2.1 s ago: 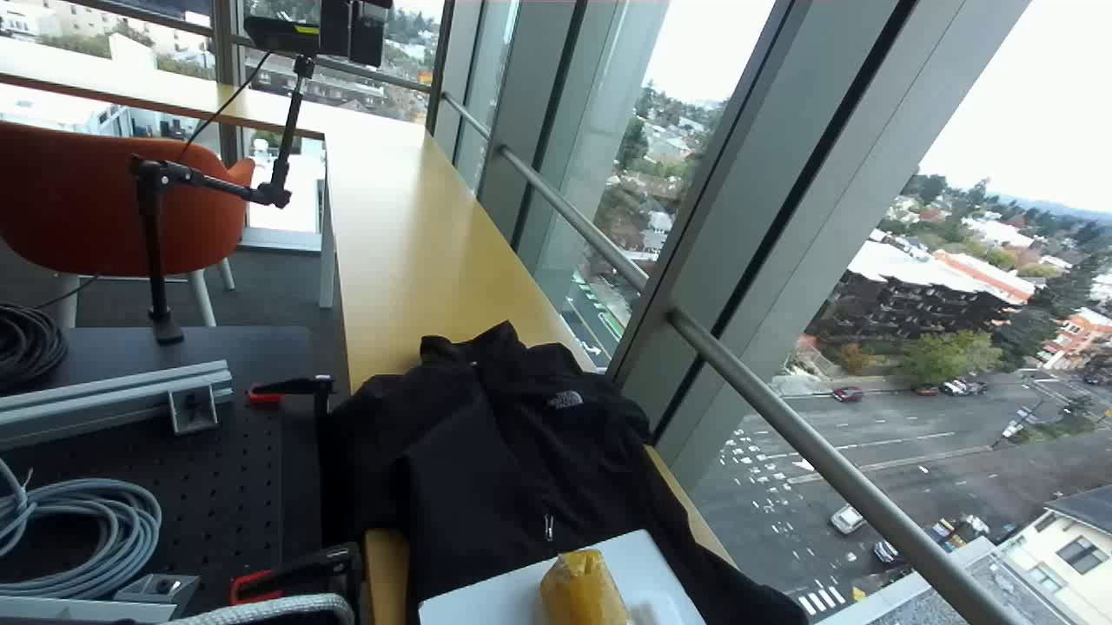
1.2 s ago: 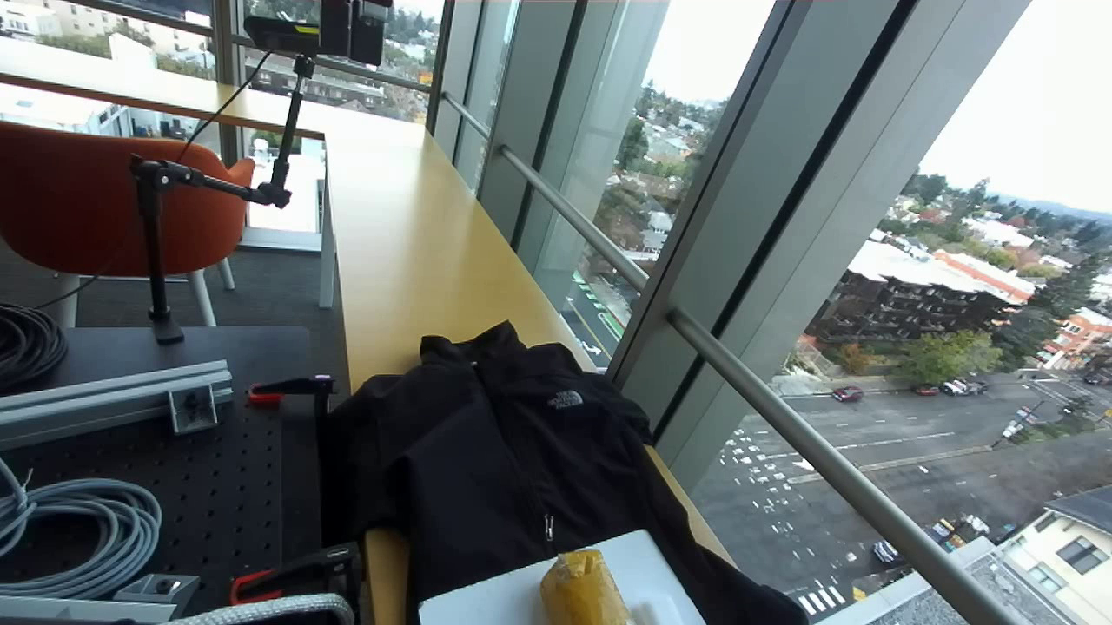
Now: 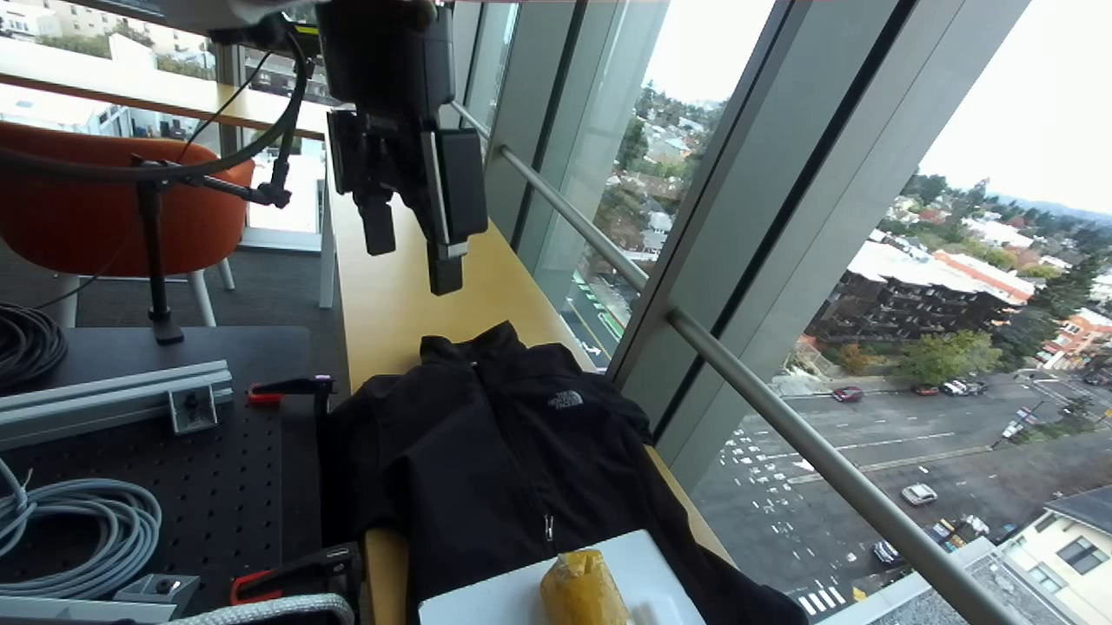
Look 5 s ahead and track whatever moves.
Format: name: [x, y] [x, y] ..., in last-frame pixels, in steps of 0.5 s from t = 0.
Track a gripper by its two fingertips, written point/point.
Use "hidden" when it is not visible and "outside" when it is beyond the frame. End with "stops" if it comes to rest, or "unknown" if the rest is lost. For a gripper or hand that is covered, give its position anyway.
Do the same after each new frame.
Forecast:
gripper: [446, 287]/[385, 253] [502, 424]/[446, 364] [563, 469]/[509, 406] [609, 497]/[555, 436] [614, 513]/[564, 455] [603, 500]/[560, 447] [591, 494]/[555, 442] [571, 497]/[539, 444] [549, 513]/[518, 456] [550, 565]/[520, 497] [564, 567]/[532, 500]

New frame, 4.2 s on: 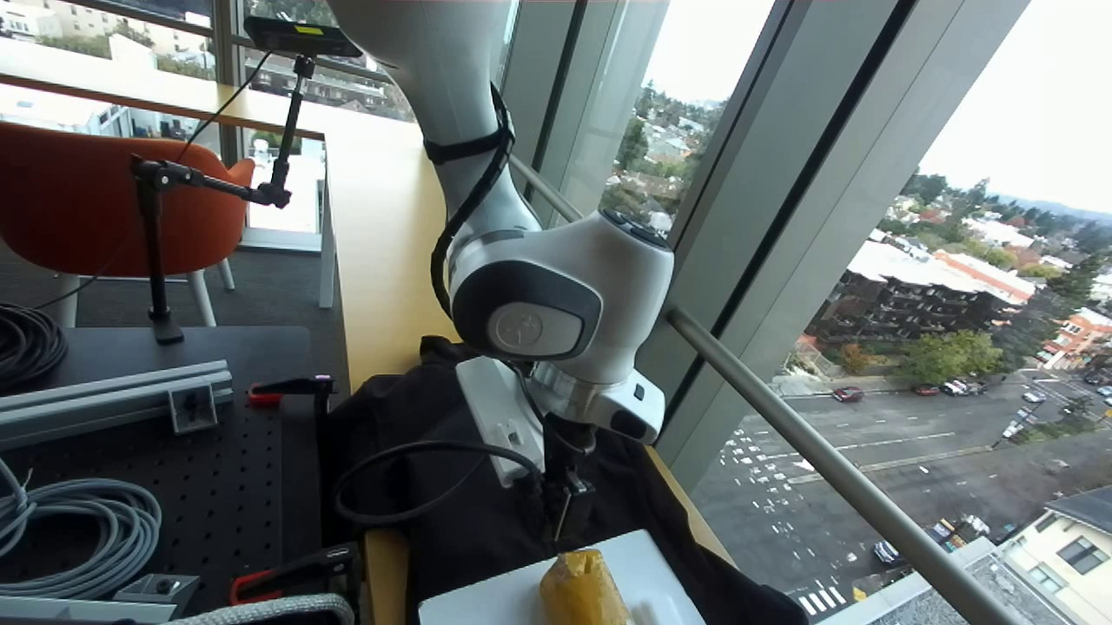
yellow tape-wrapped block: [584, 592] [594, 591] [604, 590] [613, 589] stops
gripper: [544, 536]/[514, 474] [551, 567]/[521, 499] [578, 562]/[543, 498] [576, 518]/[540, 464] [572, 510]/[537, 458] [560, 527]/[526, 472] [556, 536]/[524, 482] [559, 533]/[539, 502] [578, 546]/[550, 502] [562, 536]/[554, 523] [560, 531]/[558, 528]

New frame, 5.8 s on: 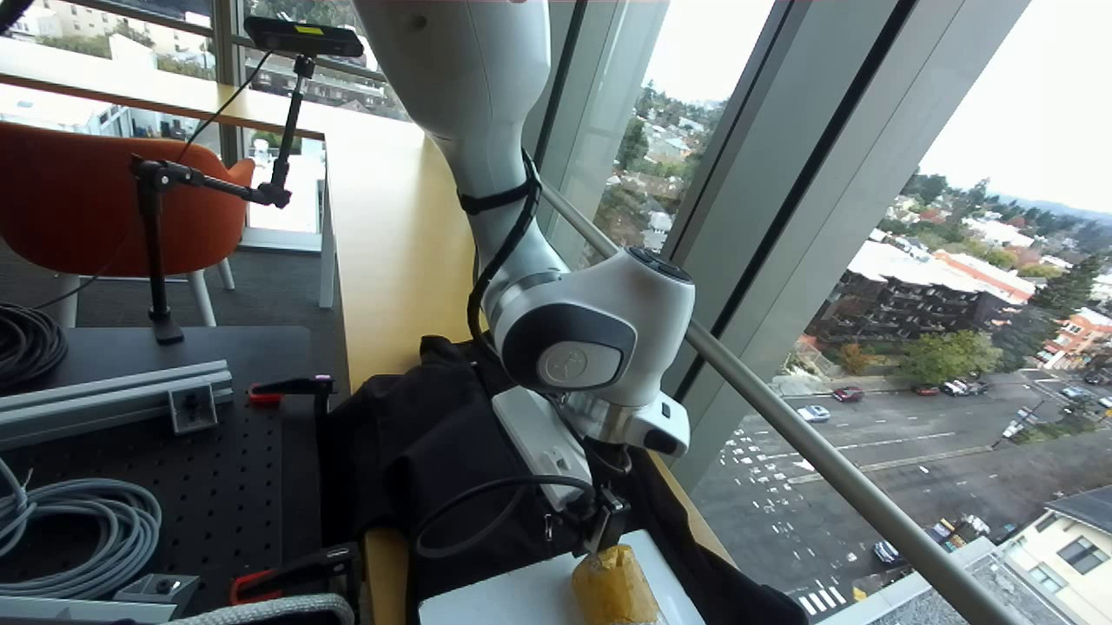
gripper: [578, 552]/[544, 499] [576, 557]/[541, 502] [575, 552]/[560, 527] [570, 553]/[567, 547] [563, 538]/[540, 502] [566, 518]/[531, 467] [561, 529]/[526, 476] [557, 545]/[530, 501] [550, 545]/[544, 534] [547, 541]/[546, 539] [550, 525]/[549, 523]

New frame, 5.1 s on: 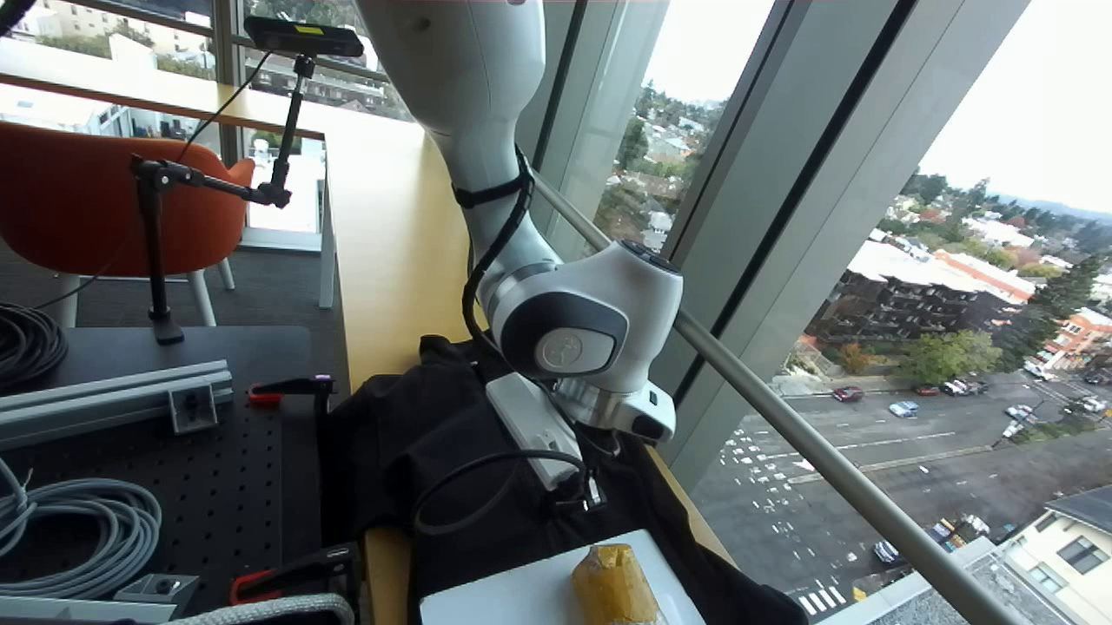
zipper pull: [554, 516] [541, 486] [532, 463] [520, 434] [516, 420] [513, 407] [507, 394] [500, 376] [493, 360] [487, 353] [483, 349]
gripper: [548, 518]/[546, 516] [533, 490]/[531, 487] [526, 471]/[524, 469] [516, 443]/[515, 441] [509, 424]/[507, 423] [507, 419]/[506, 418] [503, 408]/[501, 407] [498, 388]/[496, 386] [492, 368]/[490, 367] [488, 361]/[486, 361] [485, 356]/[483, 355]

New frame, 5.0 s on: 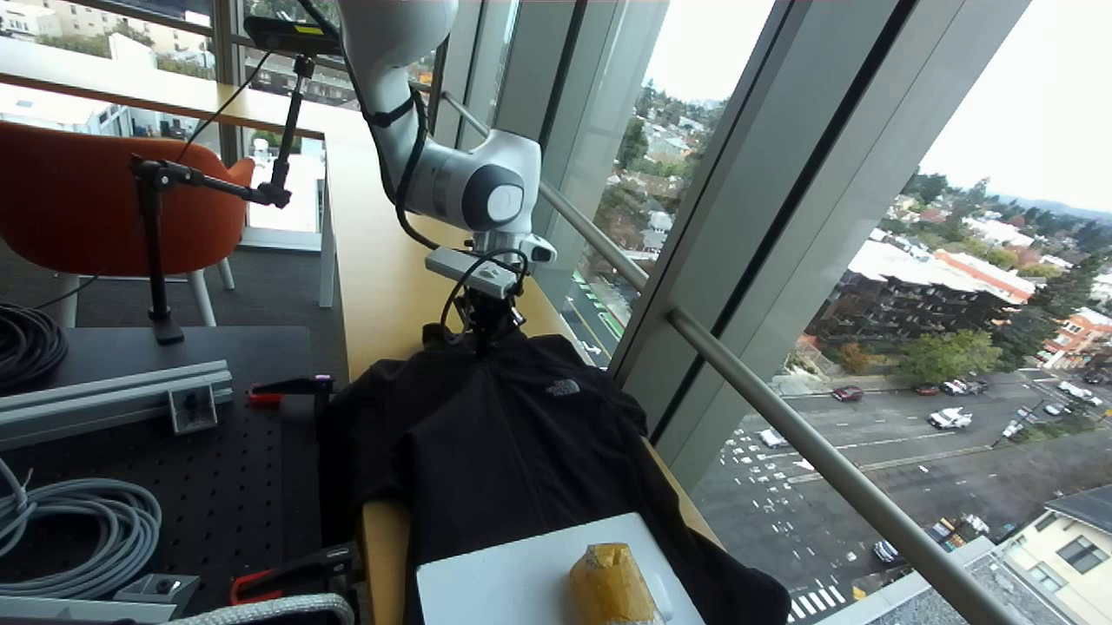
zipper pull: [483, 349] [476, 351] [478, 347] [472, 352] [469, 354] [472, 361] [475, 374] [474, 378] [470, 374] [466, 369] [472, 362]
gripper: [485, 356]/[483, 355] [475, 359]/[473, 358] [480, 354]/[478, 353] [474, 359]/[472, 358] [473, 361]/[471, 360] [475, 362]/[472, 361] [481, 387]/[479, 386] [481, 383]/[479, 382] [471, 377]/[469, 376] [470, 374]/[468, 373] [474, 368]/[472, 367]

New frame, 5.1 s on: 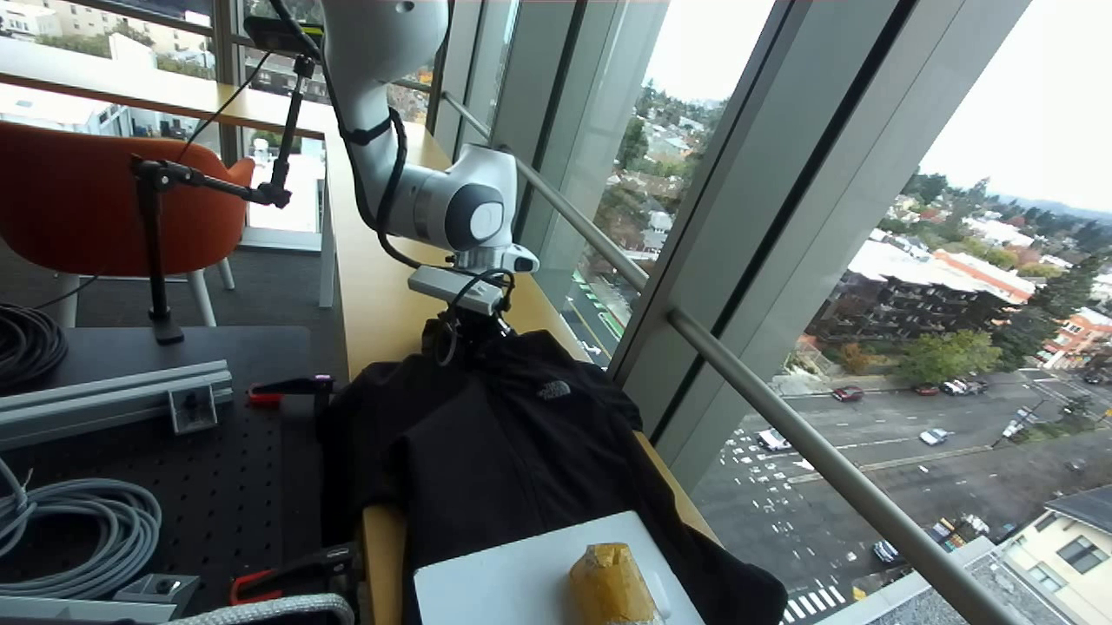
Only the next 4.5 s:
gripper: [474, 367]/[472, 367] [475, 367]/[473, 366] [475, 361]/[473, 361] [475, 355]/[473, 354] [479, 343]/[476, 342] [477, 322]/[450, 317] [490, 329]/[445, 321] [513, 324]/[471, 313] [522, 327]/[485, 311] [510, 337]/[480, 316]

